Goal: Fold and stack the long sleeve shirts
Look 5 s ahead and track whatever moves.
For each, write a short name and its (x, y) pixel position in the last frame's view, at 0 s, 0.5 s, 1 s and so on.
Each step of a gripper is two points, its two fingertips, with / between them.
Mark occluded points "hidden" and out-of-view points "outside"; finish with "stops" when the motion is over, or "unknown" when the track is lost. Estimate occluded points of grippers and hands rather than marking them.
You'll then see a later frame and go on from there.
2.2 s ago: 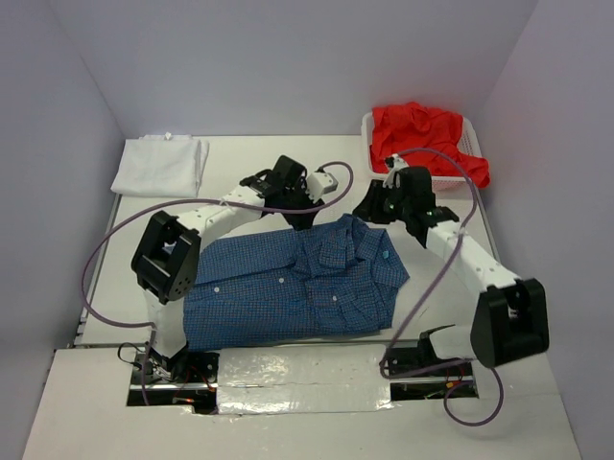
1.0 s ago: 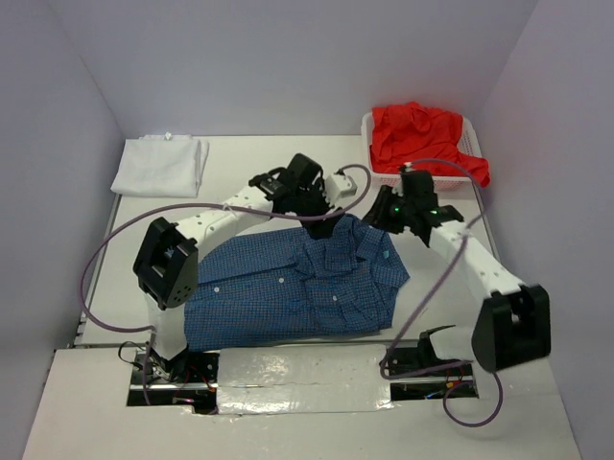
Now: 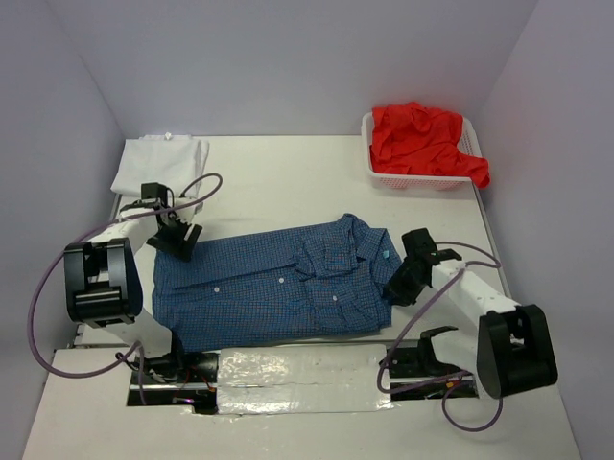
blue plaid shirt: (278, 285) (268, 272) (257, 260) (252, 251) (255, 248) (258, 245) (258, 244) (262, 240) (274, 233) stops
robot's left gripper: (167, 249)/(188, 259) (171, 272)/(172, 273) (166, 280)/(170, 285) (179, 280)/(183, 287) (193, 282)/(198, 300) (174, 248)/(181, 270) (188, 259)/(181, 281) (189, 275)/(182, 291) (227, 290)/(223, 294) (244, 293)/(226, 315) (231, 294)/(211, 312)
robot's right gripper: (385, 296)/(391, 302) (371, 255)/(371, 255) (348, 214)/(348, 214) (338, 184)/(338, 184) (317, 154)/(343, 155) (318, 165)/(347, 171) (315, 220)/(332, 230) (318, 224)/(323, 227) (319, 191)/(324, 193) (328, 215)/(357, 214) (332, 236)/(344, 234)

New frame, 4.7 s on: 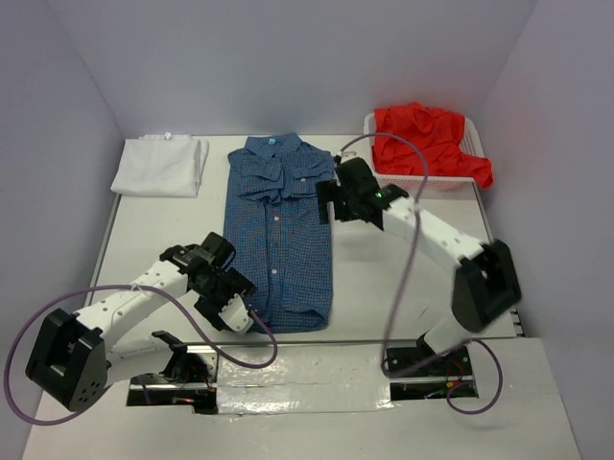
blue plaid shirt: (278, 232) (278, 232) (278, 232) (278, 236) (281, 245) (281, 219) (281, 212) stops
robot's left gripper: (242, 290)/(223, 313) (226, 301)/(205, 317) (241, 297)/(231, 305) (238, 308)/(238, 308) (245, 307)/(245, 307) (240, 229)/(240, 229) (240, 215)/(240, 215) (236, 208)/(239, 211) (218, 195)/(228, 202) (228, 227)/(227, 247) (232, 251)/(223, 275)
robot's right gripper: (324, 216)/(354, 211) (329, 267)/(344, 266) (318, 311)/(336, 312) (322, 314)/(322, 314) (325, 320)/(325, 320) (324, 242)/(324, 242) (324, 216)/(324, 216) (327, 208)/(335, 211) (334, 180)/(349, 185) (325, 242)/(341, 244) (325, 255)/(344, 261)

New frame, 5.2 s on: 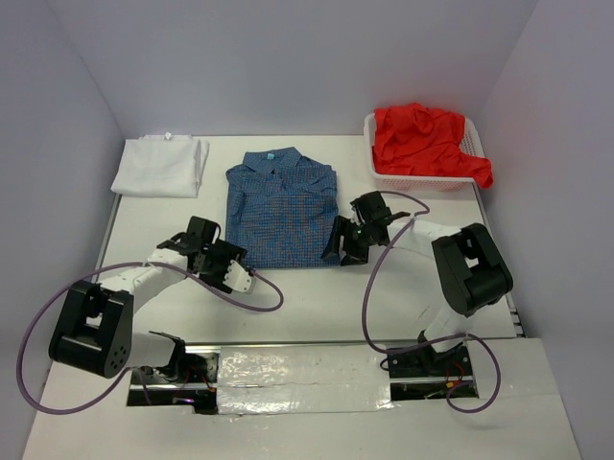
blue plaid shirt: (281, 212) (282, 213) (280, 231) (277, 254) (279, 254) (285, 236) (287, 225) (289, 220) (293, 217) stops
robot's left gripper: (232, 253)/(223, 275) (228, 260)/(228, 260) (219, 267)/(219, 267) (209, 279)/(209, 279) (220, 234)/(220, 234) (231, 211)/(231, 211) (240, 199)/(240, 199) (246, 187)/(246, 187) (260, 174)/(261, 175) (246, 171)/(268, 180) (240, 157)/(263, 170)
robot's right gripper: (323, 257)/(341, 263) (329, 263)/(329, 263) (331, 274)/(331, 274) (335, 311)/(335, 311) (334, 240)/(334, 240) (336, 218)/(336, 218) (334, 187)/(353, 200) (311, 198)/(328, 198) (319, 209)/(319, 209) (333, 211)/(333, 211) (324, 193)/(335, 194)

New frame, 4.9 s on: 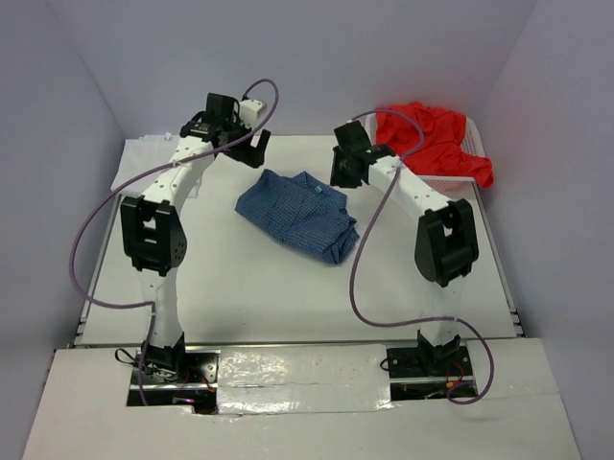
robot's left gripper: (240, 150)/(264, 162) (240, 189)/(261, 201) (238, 207)/(258, 219) (238, 222)/(256, 231) (238, 232)/(257, 239) (225, 199)/(247, 205) (243, 199)/(259, 204) (252, 200)/(252, 200) (248, 197)/(260, 200) (251, 159)/(265, 167) (264, 220)/(276, 226)
robot's right gripper: (333, 185)/(340, 186) (313, 247)/(314, 247) (335, 259)/(335, 259) (324, 231)/(338, 235) (329, 240)/(344, 249) (334, 240)/(346, 248) (340, 242)/(344, 245) (353, 244)/(353, 244) (347, 239)/(366, 248) (357, 220)/(358, 220) (347, 242)/(347, 242)

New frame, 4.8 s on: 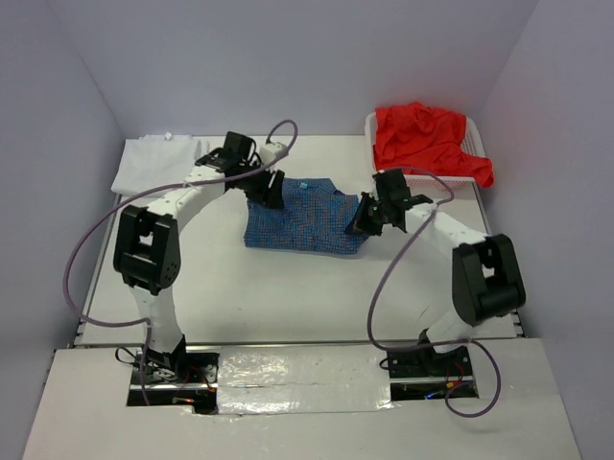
blue plaid shirt: (305, 218) (306, 218) (306, 218) (307, 218) (310, 217) (307, 219) (277, 204) (248, 183) (219, 161) (202, 152) (187, 148)
robot's left gripper: (271, 199)/(282, 206) (262, 214)/(275, 220) (227, 197)/(249, 200) (245, 220)/(266, 218) (266, 213)/(281, 209) (274, 219)/(274, 219) (246, 189)/(246, 189) (214, 152)/(214, 152) (194, 129)/(194, 129) (182, 120)/(182, 120) (153, 119)/(153, 119)
robot's right gripper: (347, 231)/(347, 231) (346, 242)/(346, 242) (346, 197)/(366, 203) (356, 216)/(376, 225) (347, 219)/(362, 229) (345, 221)/(359, 230) (354, 214)/(370, 221) (358, 219)/(375, 225) (361, 221)/(378, 227) (364, 225)/(381, 230) (365, 227)/(382, 231)

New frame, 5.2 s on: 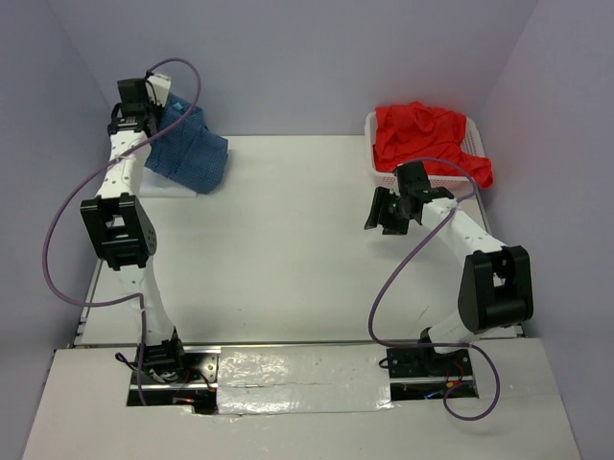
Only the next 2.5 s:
blue plaid shirt: (182, 147) (168, 158) stops
robot's left gripper: (145, 124)/(145, 124) (135, 149)/(135, 149) (104, 149)/(135, 154) (118, 141)/(149, 148) (155, 248)/(183, 259) (155, 274)/(183, 287)
robot's right gripper: (366, 227)/(382, 232) (366, 228)/(383, 232) (366, 228)/(383, 233) (362, 225)/(390, 231) (365, 244)/(392, 249) (364, 249)/(389, 251)

